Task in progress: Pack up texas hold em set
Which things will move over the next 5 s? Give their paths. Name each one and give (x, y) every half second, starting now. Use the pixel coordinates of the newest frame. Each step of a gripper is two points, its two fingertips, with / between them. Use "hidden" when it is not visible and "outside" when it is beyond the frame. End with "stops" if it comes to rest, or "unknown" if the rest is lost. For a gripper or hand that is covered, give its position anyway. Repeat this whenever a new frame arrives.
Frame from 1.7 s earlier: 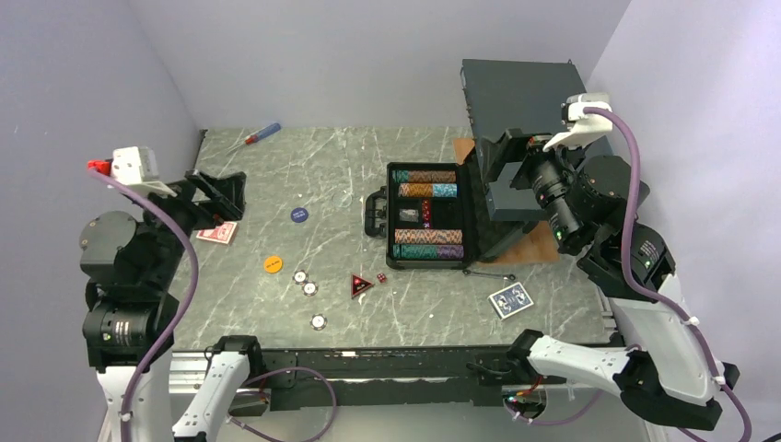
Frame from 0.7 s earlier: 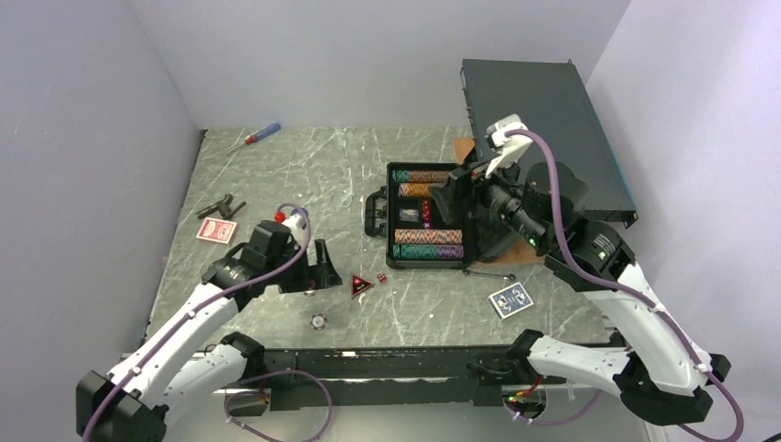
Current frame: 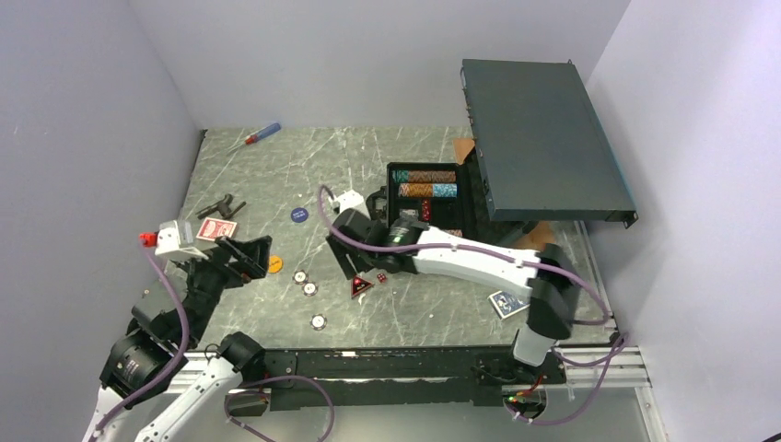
red die: (382, 277) hidden hidden hidden hidden hidden (424, 217) (434, 223) (438, 225) stops
robot's left gripper: (235, 242)/(269, 235) (233, 176)/(278, 176) (244, 188)/(289, 192) (238, 186)/(283, 189) (238, 186)/(283, 189) (246, 190)/(290, 192) (228, 188)/(271, 184) (234, 188)/(276, 184) (238, 187)/(280, 185) stops
robot's right gripper: (348, 264)/(373, 249) (369, 283)/(379, 277) (377, 279)/(388, 273) (378, 276)/(386, 272) (378, 275)/(383, 272) (378, 228)/(384, 226) (418, 210)/(423, 209) (424, 212)/(424, 212) (433, 209)/(442, 207) (436, 220)/(445, 218) (437, 223)/(448, 220)

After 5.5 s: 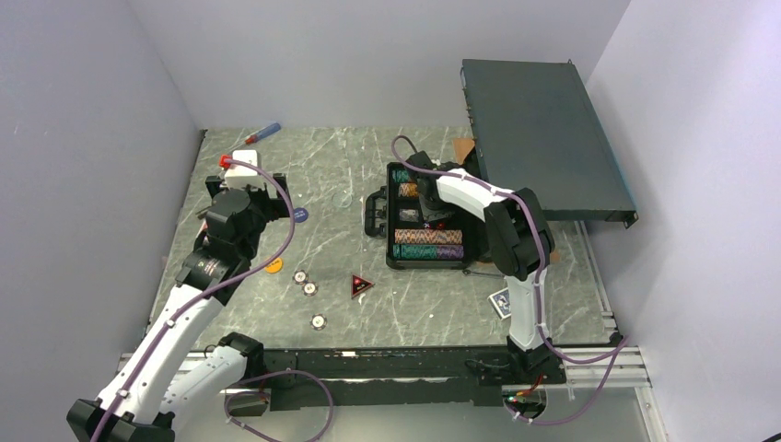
robot's right gripper: (438, 223)/(443, 222) (442, 214)/(445, 213) (432, 222)/(444, 218) (433, 223)/(446, 220) (434, 222)/(444, 219) (448, 226)/(460, 222) (448, 224)/(459, 219) (449, 221)/(457, 217) (448, 221)/(457, 217) (443, 217)/(448, 214) (433, 212)/(436, 211)

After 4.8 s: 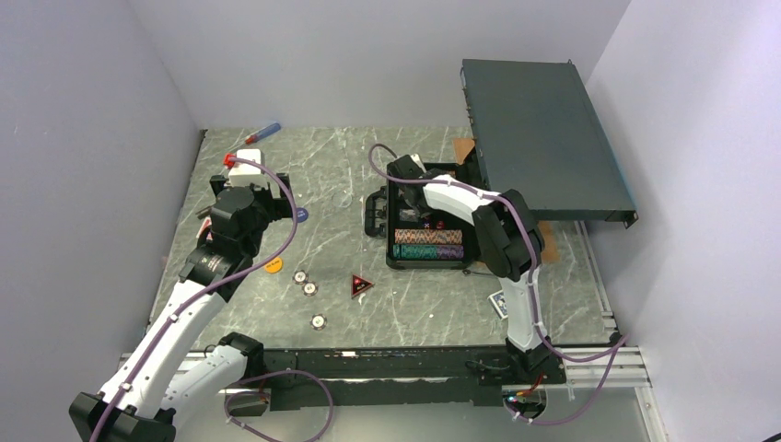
robot's right gripper: (432, 211)/(435, 209) (433, 212)/(439, 210) (430, 217)/(443, 213) (434, 218)/(445, 214) (430, 217)/(444, 210) (435, 223)/(451, 216) (436, 223)/(449, 217) (437, 223)/(445, 220) (438, 217)/(444, 215) (427, 217)/(433, 217) (424, 214)/(431, 215)

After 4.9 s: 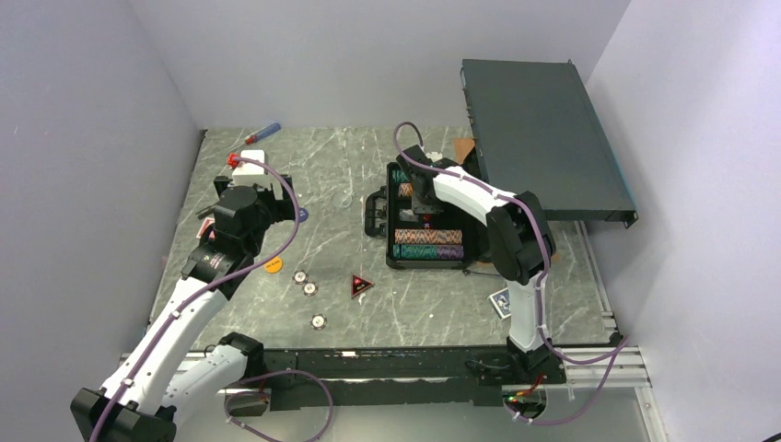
blue card deck: (510, 299) (510, 299) (510, 299) hidden hidden (510, 299) (510, 299) (507, 297) (496, 285) (472, 288) (422, 303)
robot's right gripper: (424, 214)/(431, 214) (425, 217)/(432, 218) (415, 213)/(443, 212) (434, 283)/(468, 283) (486, 290)/(513, 319) (506, 284)/(527, 316) (506, 282)/(525, 311) (508, 287)/(522, 309) (504, 269)/(521, 288) (460, 281)/(477, 283) (403, 311)/(420, 296)

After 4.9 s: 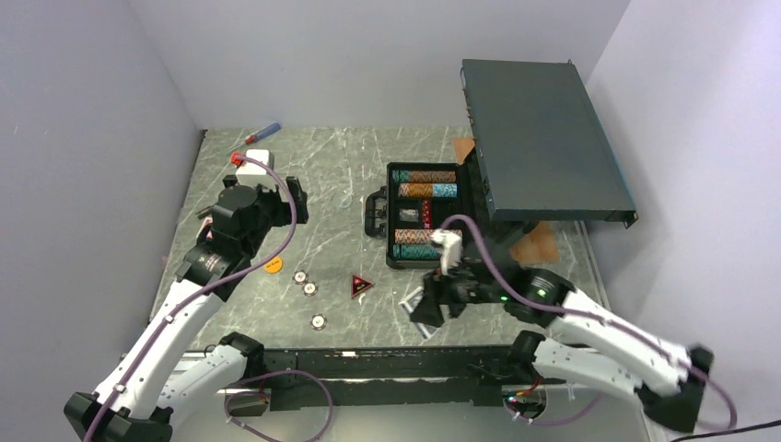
blue card deck: (422, 313) (420, 230) (437, 210) (444, 212) stops
robot's left gripper: (266, 192)/(305, 193) (249, 189)/(290, 187) (253, 189)/(293, 187) (256, 189)/(296, 189) (259, 191)/(299, 191) (260, 191)/(300, 191) (261, 191)/(300, 191) (263, 192)/(302, 192) (265, 192)/(304, 193) (263, 192)/(302, 192) (235, 199)/(277, 192)
robot's right gripper: (411, 313)/(427, 299) (394, 214)/(418, 204) (434, 209)/(454, 199) (436, 209)/(457, 201) (437, 212)/(458, 205) (435, 212)/(457, 207) (432, 206)/(459, 200) (451, 197)/(452, 197) (448, 204)/(448, 204) (407, 204)/(431, 196) (343, 259)/(370, 242)

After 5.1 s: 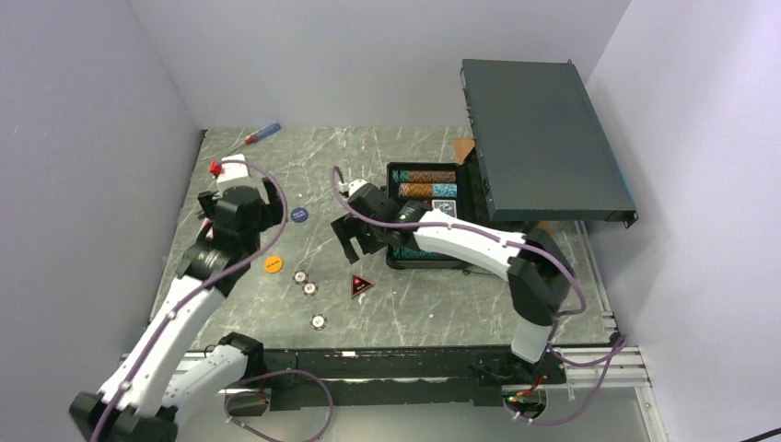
red card deck: (216, 230) (216, 230) (216, 230) (216, 230) (216, 234) (215, 237) (218, 244) (309, 205) (397, 203) (410, 211) (409, 212)
robot's left gripper: (232, 210)/(272, 200) (200, 269)/(218, 239) (207, 255)/(216, 225) (212, 245)/(218, 215) (220, 249)/(224, 226) (217, 253)/(222, 229) (217, 255)/(224, 234) (303, 205)/(322, 194) (399, 201)/(417, 199) (402, 215)/(422, 211) (401, 215)/(421, 210)
robot's right gripper: (346, 255)/(374, 238) (375, 244)/(403, 229) (388, 237)/(417, 222) (390, 236)/(420, 221) (391, 234)/(422, 220) (393, 231)/(424, 218) (398, 228)/(430, 215) (410, 218)/(443, 205) (422, 211)/(457, 199) stops

